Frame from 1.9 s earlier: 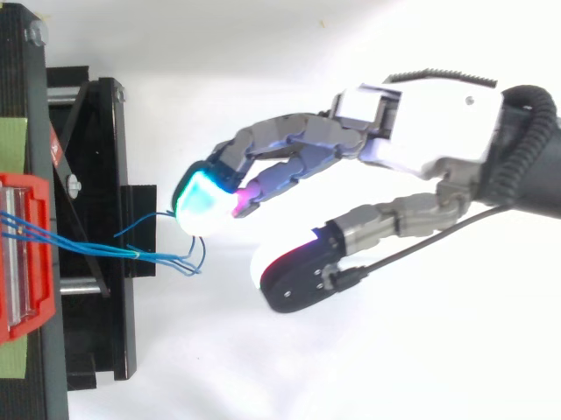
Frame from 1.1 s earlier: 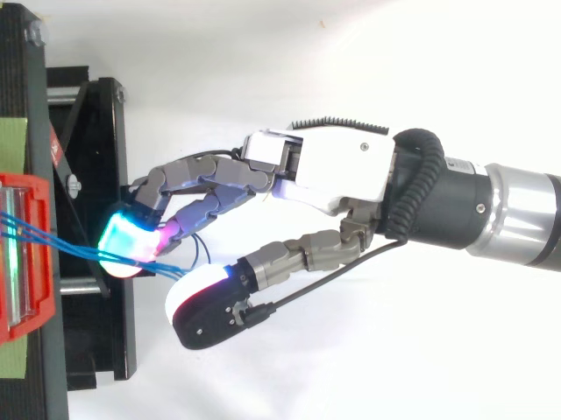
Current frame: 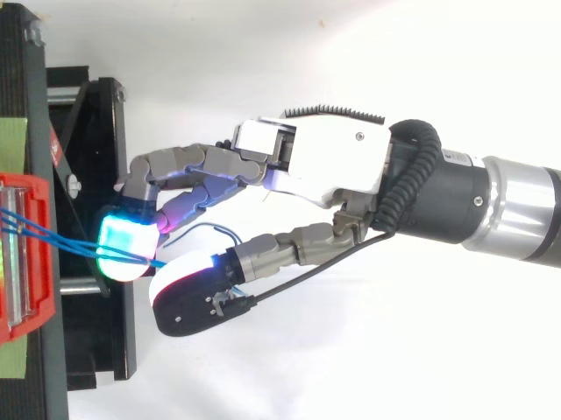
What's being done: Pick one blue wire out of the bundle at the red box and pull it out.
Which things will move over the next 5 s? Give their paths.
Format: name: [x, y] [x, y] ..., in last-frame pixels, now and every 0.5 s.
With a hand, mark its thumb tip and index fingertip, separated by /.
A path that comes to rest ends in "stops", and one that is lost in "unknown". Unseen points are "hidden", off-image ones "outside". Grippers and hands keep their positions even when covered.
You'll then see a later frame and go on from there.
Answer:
blue wire bundle: [124, 254] [122, 258] [124, 262] [123, 264] [124, 263] [130, 266] [134, 268] [136, 271] [134, 273] [141, 279] [137, 281]
robot hand: [153, 305]/[124, 280] [154, 303]/[131, 287] [153, 299]/[138, 294] [152, 298]/[137, 297] [155, 297]/[142, 297] [171, 299]/[160, 299] [175, 304]/[164, 303] [176, 311]/[166, 306] [176, 314]/[166, 311] [173, 269]/[169, 318] [168, 287]/[166, 322]

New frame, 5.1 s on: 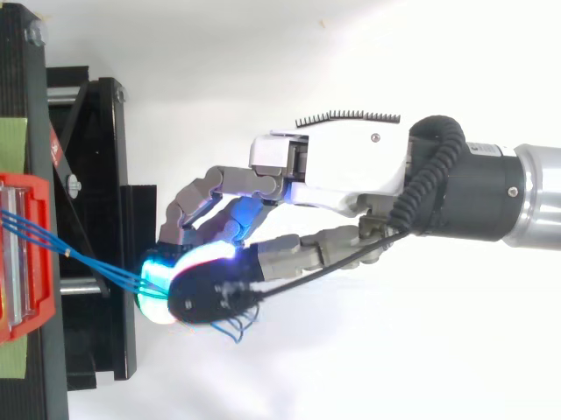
robot hand: [167, 295]/[165, 323] [173, 313]/[165, 324] [171, 314]/[162, 325] [166, 315]/[158, 329] [170, 325]/[158, 332] [174, 335]/[159, 336] [170, 331]/[160, 337] [173, 329]/[161, 333] [182, 339]/[162, 330] [178, 333]/[162, 329] [177, 333]/[164, 333]

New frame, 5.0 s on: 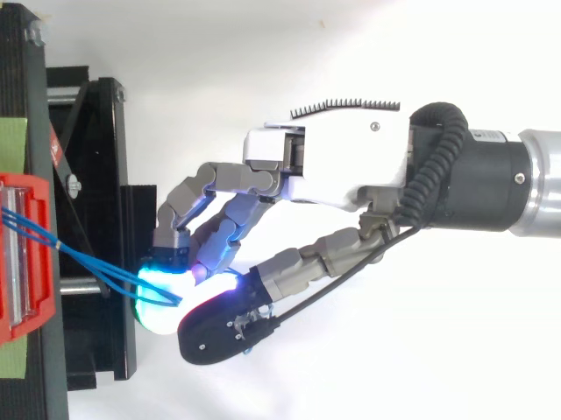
blue wire bundle: [142, 287] [143, 285] [143, 286] [142, 287] [143, 286] [144, 286] [145, 282] [146, 277] [147, 271] [148, 269] [149, 264]
robot hand: [177, 333]/[164, 333] [182, 336]/[165, 331] [184, 337]/[163, 331] [181, 331]/[162, 333] [178, 326]/[161, 333] [183, 333]/[163, 335] [181, 325]/[166, 333] [176, 313]/[169, 329] [172, 301]/[172, 325] [178, 310]/[171, 324] [191, 317]/[169, 318]

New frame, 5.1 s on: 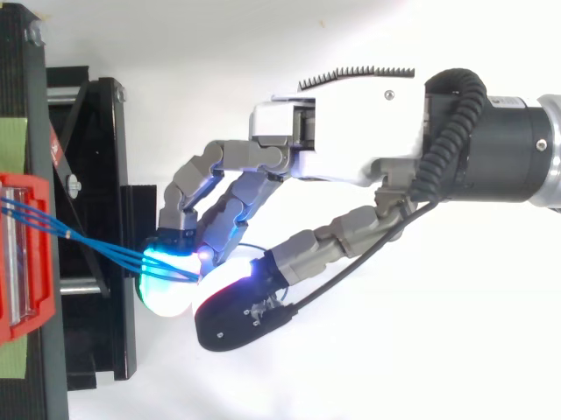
blue wire bundle: [149, 262] [159, 251] [160, 251] [163, 248] [170, 238] [174, 229] [175, 216] [176, 211] [179, 213] [175, 213] [171, 208]
robot hand: [194, 318]/[168, 316] [177, 280]/[182, 305] [185, 290]/[183, 305] [191, 296]/[186, 302] [191, 284]/[197, 290] [202, 278]/[201, 277] [217, 280]/[205, 261] [211, 265]/[209, 251] [211, 256]/[206, 249] [227, 266]/[204, 248] [217, 253]/[204, 243]

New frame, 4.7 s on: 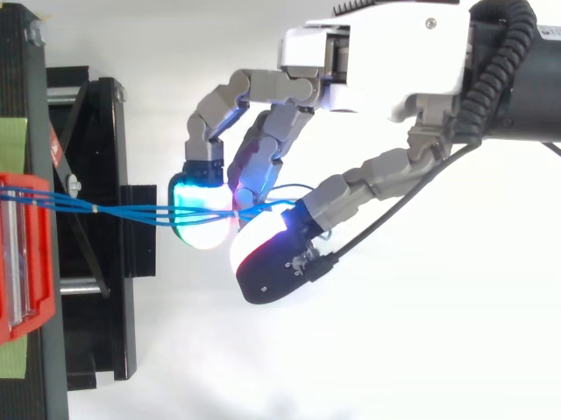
blue wire bundle: [171, 213] [172, 205] [169, 202] [167, 199] [173, 193] [185, 199] [183, 209] [180, 220] [178, 224] [177, 227] [178, 229]
robot hand: [234, 272]/[204, 248] [206, 240]/[204, 240] [208, 239]/[202, 237] [209, 238]/[199, 234] [203, 204]/[205, 210] [211, 219]/[204, 221] [210, 229]/[202, 234] [212, 243]/[202, 247] [215, 248]/[203, 249] [214, 246]/[202, 249] [211, 243]/[201, 251]

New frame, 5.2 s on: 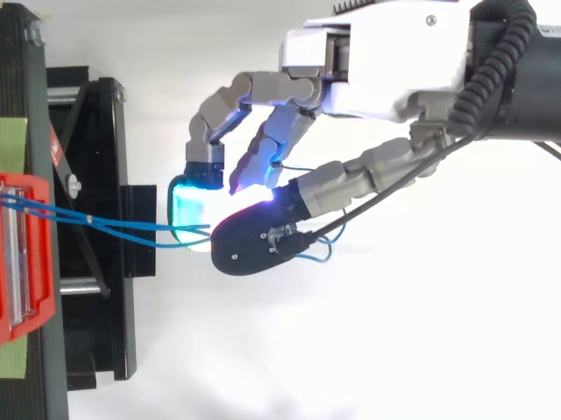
blue wire bundle: [178, 229] [187, 235] [193, 239] [192, 241] [191, 243] [191, 243] [191, 244] [191, 249] [181, 250] [177, 250] [179, 244]
robot hand: [210, 242]/[201, 251] [212, 248]/[207, 255] [213, 252]/[211, 258] [214, 255]/[210, 260] [215, 257]/[209, 262] [221, 265]/[210, 262] [220, 267]/[213, 264] [225, 279]/[213, 272] [228, 283]/[206, 275] [230, 284]/[204, 276] [235, 274]/[216, 264]

